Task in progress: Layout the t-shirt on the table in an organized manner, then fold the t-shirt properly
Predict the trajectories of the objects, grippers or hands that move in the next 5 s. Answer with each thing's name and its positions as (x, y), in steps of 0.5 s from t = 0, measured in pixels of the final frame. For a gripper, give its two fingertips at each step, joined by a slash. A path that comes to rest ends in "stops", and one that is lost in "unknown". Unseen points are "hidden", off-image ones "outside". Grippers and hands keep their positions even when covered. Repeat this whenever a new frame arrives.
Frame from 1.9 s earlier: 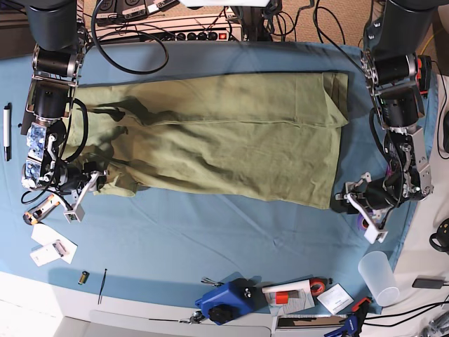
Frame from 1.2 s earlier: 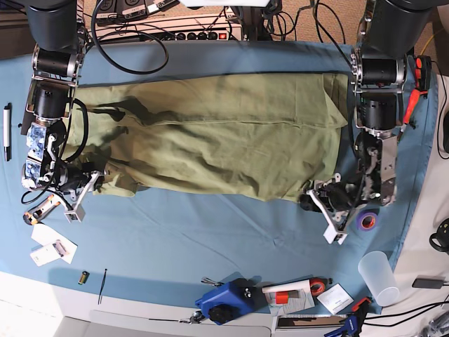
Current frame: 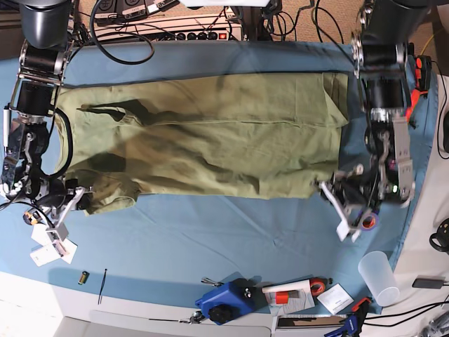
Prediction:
olive green t-shirt: (207, 137) (203, 128) (200, 120) (198, 115) (197, 113) (196, 111) (196, 111) (196, 111) (196, 111) (203, 111) (209, 113)
robot's left gripper: (325, 197)/(324, 197) (342, 174)/(341, 174) (341, 160)/(340, 160) (342, 152)/(340, 151) (339, 126)/(338, 126) (340, 120)/(339, 120) (355, 123)/(335, 120) (346, 120)/(327, 118) (335, 116)/(319, 116) (330, 109)/(327, 109) (400, 135)/(396, 135)
robot's right gripper: (89, 197)/(88, 197) (76, 199)/(75, 199) (64, 162)/(63, 162) (55, 142)/(54, 142) (61, 115)/(60, 115) (67, 112)/(66, 112) (70, 106)/(63, 107) (73, 111)/(67, 112) (73, 111)/(67, 112) (73, 113)/(67, 114) (71, 124)/(65, 125)

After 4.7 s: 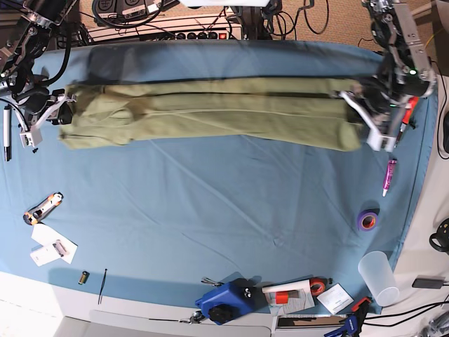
robot's left gripper: (355, 124)/(352, 124) (374, 131)/(371, 130) (315, 133)/(311, 131) (243, 127)/(239, 125) (219, 127)/(216, 125) (234, 141)/(216, 132) (294, 135)/(277, 128) (298, 133)/(281, 126) (296, 134)/(279, 127) stops
robot's right gripper: (73, 114)/(66, 115) (69, 135)/(63, 136) (69, 138)/(63, 139) (69, 138)/(63, 139) (70, 138)/(63, 139) (69, 139)/(63, 139) (73, 143)/(66, 144) (88, 137)/(74, 139) (110, 128)/(104, 127) (130, 117)/(122, 117) (117, 117)/(104, 119)

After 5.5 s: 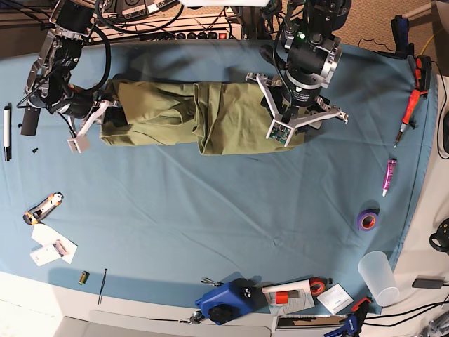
olive green t-shirt: (205, 116) (145, 129) (145, 129) (168, 123) (170, 121) (173, 119) (171, 120) (169, 120) stops
robot's left gripper: (295, 136)/(278, 129) (295, 136)/(278, 129) (356, 124)/(338, 122) (387, 120)/(370, 121) (380, 123)/(364, 124) stops
robot's right gripper: (128, 114)/(126, 114) (64, 150)/(63, 151) (84, 146)/(82, 147) (164, 121)/(162, 122) (194, 112)/(192, 114) (217, 99)/(211, 108) (198, 105)/(188, 118) (210, 117)/(201, 133) (188, 106)/(178, 121) (189, 111)/(176, 129) (206, 136)/(192, 155)

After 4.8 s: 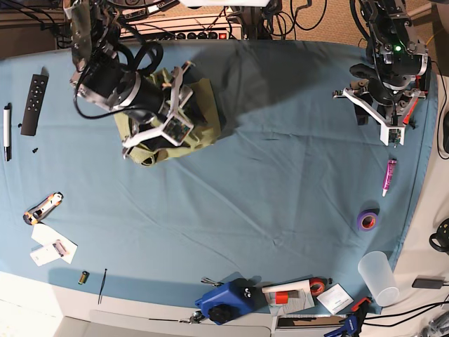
robot's left gripper: (379, 126)/(363, 126) (364, 129)/(347, 129) (341, 134)/(325, 131) (342, 135)/(326, 132) (341, 127)/(325, 124) (349, 106)/(348, 106) (359, 66)/(358, 66) (367, 13)/(366, 12) outside outside outside
robot's right gripper: (199, 118)/(185, 136) (160, 159)/(156, 163) (160, 134)/(157, 135) (178, 141)/(176, 143) (178, 110)/(176, 111) (135, 136)/(134, 136) (125, 62)/(125, 62) (124, 7)/(123, 7) outside outside outside

